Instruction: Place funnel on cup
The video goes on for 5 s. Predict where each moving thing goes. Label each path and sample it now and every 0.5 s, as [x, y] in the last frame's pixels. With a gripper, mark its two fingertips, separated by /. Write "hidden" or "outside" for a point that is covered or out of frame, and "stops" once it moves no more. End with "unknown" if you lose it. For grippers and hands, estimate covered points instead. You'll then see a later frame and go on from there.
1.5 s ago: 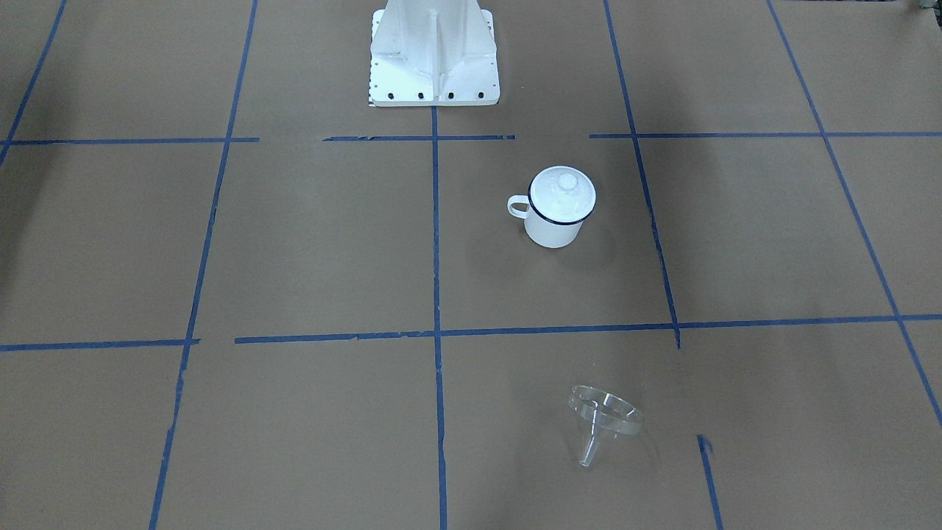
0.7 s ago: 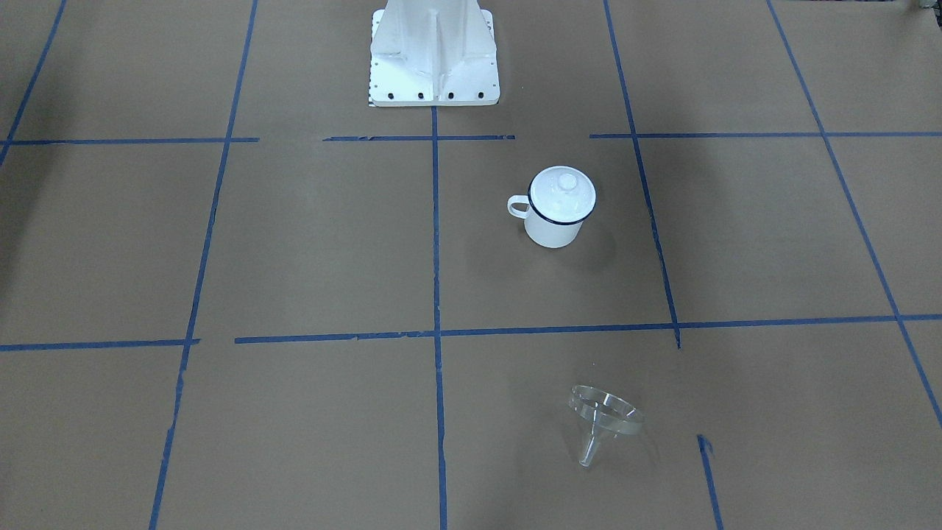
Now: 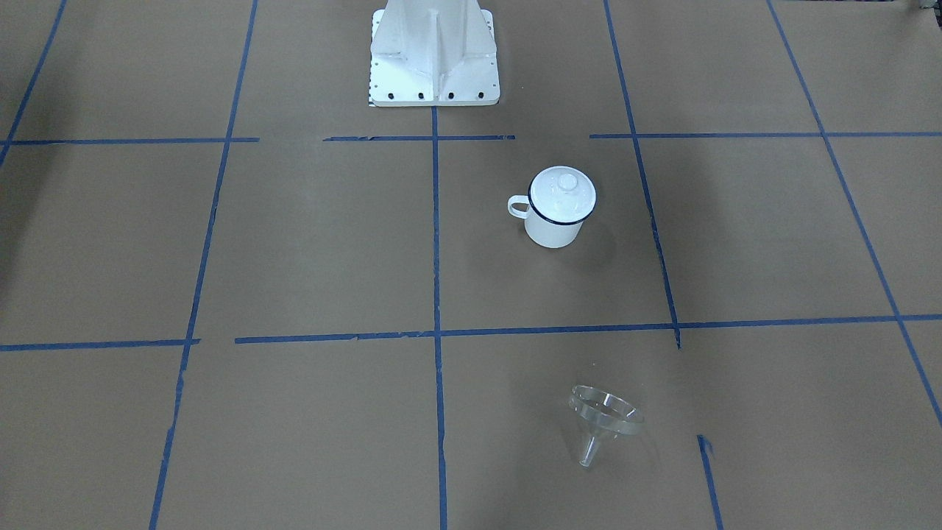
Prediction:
white round lid: [562, 191] [562, 191] [562, 191] [562, 191] [562, 191] [564, 191] [601, 180] [636, 170] [643, 195] [636, 199] [628, 202]
robot's left gripper: outside [792, 237]/[732, 219] [640, 187]/[585, 182] [598, 180]/[548, 181] [586, 183]/[543, 185] [580, 183]/[552, 185] [586, 174]/[566, 175] [649, 160]/[628, 156] [658, 188]/[639, 184] [644, 192]/[627, 189] [642, 193]/[624, 191]

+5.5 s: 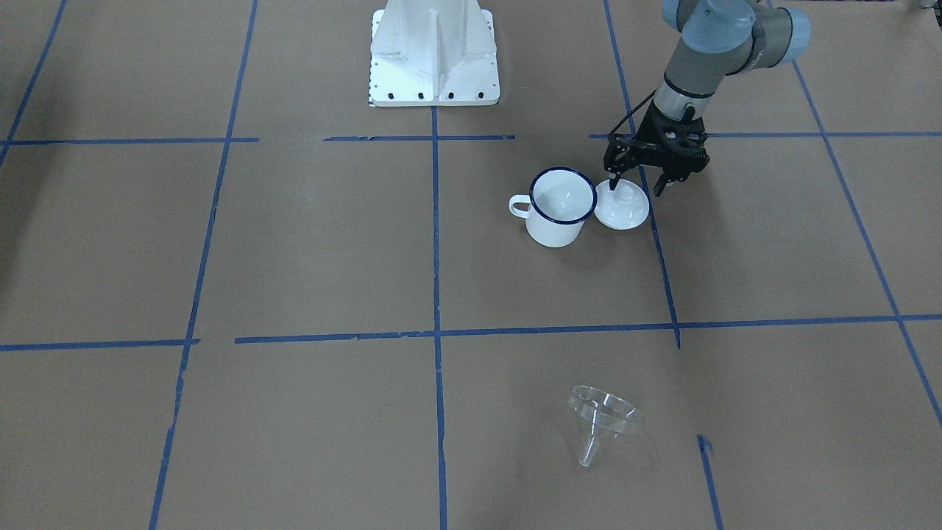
clear funnel: [602, 420] [602, 420] [602, 420] [602, 420] [602, 420] [605, 416] [609, 413] [609, 340] [615, 230] [609, 187] [593, 194]
robot's left gripper: [649, 196]/[617, 191] [691, 205]/[640, 199] [670, 248]/[634, 250] [609, 347]/[588, 365] [599, 394]/[584, 417] [601, 412]/[592, 428] [601, 422]/[600, 423] [573, 358]/[571, 359] [581, 222]/[579, 223] [563, 181]/[560, 181] [548, 194]/[546, 195]

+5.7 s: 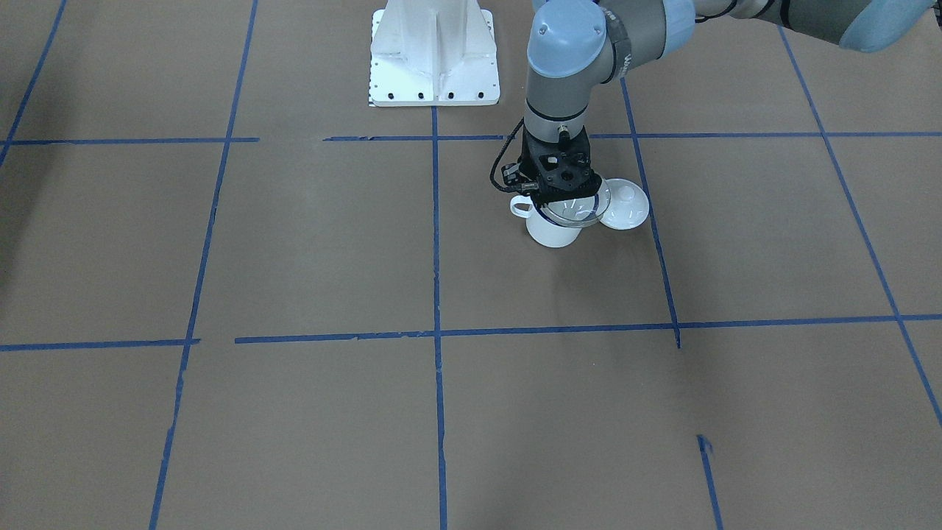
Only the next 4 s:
robot's left gripper: [544, 205]/[540, 205] [551, 203]/[531, 205] [609, 200]/[552, 195] [828, 227]/[764, 206] outside/[926, 173] outside stops

